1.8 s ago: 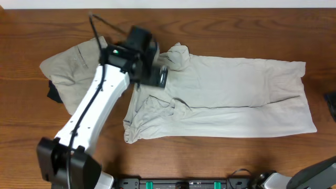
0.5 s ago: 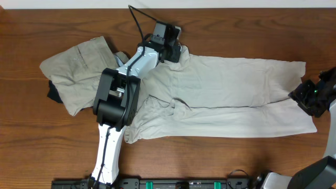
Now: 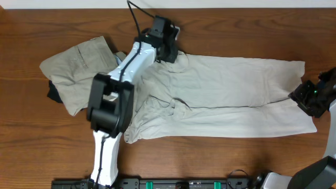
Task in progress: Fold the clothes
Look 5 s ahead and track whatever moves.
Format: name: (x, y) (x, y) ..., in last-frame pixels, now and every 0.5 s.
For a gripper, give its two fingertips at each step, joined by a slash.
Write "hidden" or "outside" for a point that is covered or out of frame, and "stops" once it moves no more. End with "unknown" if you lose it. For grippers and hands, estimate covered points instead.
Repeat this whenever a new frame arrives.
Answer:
light grey t-shirt: (215, 97) (217, 98) (218, 100) (218, 100) (218, 100) (218, 100) (218, 100) (218, 100) (218, 100) stops
robot's left gripper: (171, 53)/(172, 53) (180, 78)/(182, 79) (170, 77)/(185, 85) (176, 76)/(190, 83) (182, 82)/(185, 84) (171, 88)/(172, 88) (179, 75)/(191, 81) (182, 82)/(183, 82) (168, 84)/(169, 85) (158, 95)/(159, 95) (158, 95)/(159, 95)
robot's right gripper: (289, 95)/(297, 103) (289, 95)/(297, 104) (289, 95)/(297, 104) (289, 95)/(298, 103) (289, 95)/(298, 103) (289, 95)/(298, 104) (289, 95)/(298, 104) (289, 95)/(298, 104) (289, 95)/(298, 104) (289, 94)/(298, 104) (297, 74)/(307, 84)

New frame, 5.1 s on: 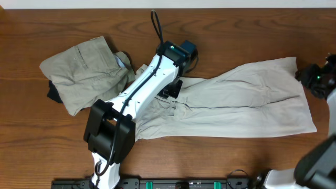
light grey t-shirt: (220, 102) (220, 102) (220, 102) (220, 102) (219, 102) (219, 102) (219, 102) (220, 102) (219, 104) (211, 109) (209, 110)
robot's left gripper: (159, 94)/(160, 94) (162, 91)/(162, 91) (162, 91)/(162, 91) (161, 91)/(162, 91) (160, 93)/(160, 93) (161, 92)/(161, 92) (161, 91)/(162, 91) (161, 92)/(161, 92) (151, 99)/(151, 99) (146, 105)/(146, 105) (142, 103)/(149, 107)
robot's right gripper: (296, 71)/(306, 80) (294, 60)/(302, 67) (291, 66)/(292, 67) (306, 64)/(306, 64) (311, 61)/(314, 64) (303, 64)/(311, 71) (294, 63)/(298, 67) (303, 65)/(303, 65) (312, 68)/(312, 68) (312, 100)/(312, 100) (315, 100)/(323, 110)

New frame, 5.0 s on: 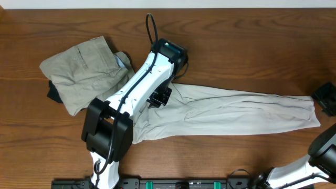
light grey t-shirt: (209, 110) (209, 110) (209, 110) (209, 110) (222, 108) (237, 105) (221, 106) (211, 108) stops
robot's left gripper: (142, 103)/(149, 107) (142, 97)/(155, 103) (119, 81)/(134, 81) (109, 82)/(125, 81) (108, 80)/(127, 80) (104, 80)/(131, 80) (103, 79)/(132, 79) (103, 79)/(132, 79) (104, 76)/(133, 76) (113, 77)/(141, 75) (153, 99)/(175, 96)
robot's right gripper: (315, 100)/(323, 110) (312, 94)/(325, 108) (314, 92)/(328, 105) (303, 106)/(310, 112) (313, 104)/(313, 104) (329, 78)/(329, 78) (230, 82)/(230, 82) (200, 95)/(208, 95) (226, 87)/(230, 88) (192, 110)/(196, 109) (230, 77)/(239, 78)

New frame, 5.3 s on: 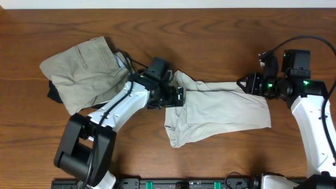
light grey t-shirt: (211, 108) (212, 108) (203, 112) (191, 106) (190, 104) (192, 108) (195, 112) stops
robot's left gripper: (164, 104)/(185, 102) (172, 105)/(194, 104) (182, 117)/(183, 117) (167, 89)/(168, 89) (197, 107)/(198, 107) (210, 109)/(217, 113) (178, 93)/(182, 94) (177, 101)/(178, 101) (226, 108)/(226, 108) (157, 77)/(157, 77) (113, 67)/(115, 67)
robot's right gripper: (237, 82)/(245, 84) (237, 84)/(245, 86) (238, 86)/(247, 87) (240, 85)/(249, 86) (240, 85)/(249, 87) (241, 87)/(249, 88) (242, 89)/(250, 91) (242, 90)/(251, 92) (242, 90)/(251, 91) (219, 87)/(225, 86) (185, 117)/(198, 106)

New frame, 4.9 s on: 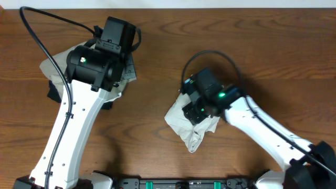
light grey t-shirt: (195, 112) (196, 112) (196, 111) (197, 112) (198, 112) (201, 113) (206, 116) (212, 120) (214, 122) (218, 129) (192, 113)
robot's left gripper: (114, 67)/(116, 66) (113, 67)/(116, 67) (113, 67)/(116, 67) (107, 68)/(123, 66) (128, 74)/(145, 74) (158, 77)/(174, 81) (185, 101)/(199, 109) (195, 110)/(207, 119) (185, 88)/(199, 97) (206, 104)/(219, 116) (208, 109)/(209, 110)
robot's right gripper: (185, 115)/(197, 106) (206, 100)/(206, 100) (226, 90)/(227, 90) (232, 87)/(240, 88) (213, 117)/(218, 116) (222, 105)/(232, 105) (240, 94)/(253, 100) (239, 95)/(252, 100) stops

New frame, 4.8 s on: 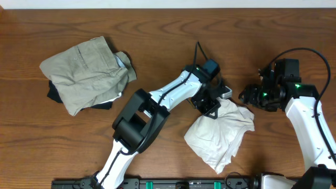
light grey t-shirt: (219, 132) (150, 86) (92, 51) (80, 59) stops
robot's left gripper: (215, 117)/(216, 117) (172, 57)/(173, 57) (68, 58)/(70, 57) (34, 82)/(52, 65) (73, 46)/(105, 55) (77, 91)/(115, 102) (79, 88)/(116, 98) stops
robot's right gripper: (239, 96)/(252, 101) (239, 97)/(252, 102) (239, 98)/(252, 102) (239, 97)/(252, 102) (240, 74)/(254, 74) (250, 96)/(281, 88) (244, 111)/(273, 104) (251, 117)/(284, 109) (240, 118)/(269, 112) (234, 119)/(260, 113) (234, 119)/(260, 113)

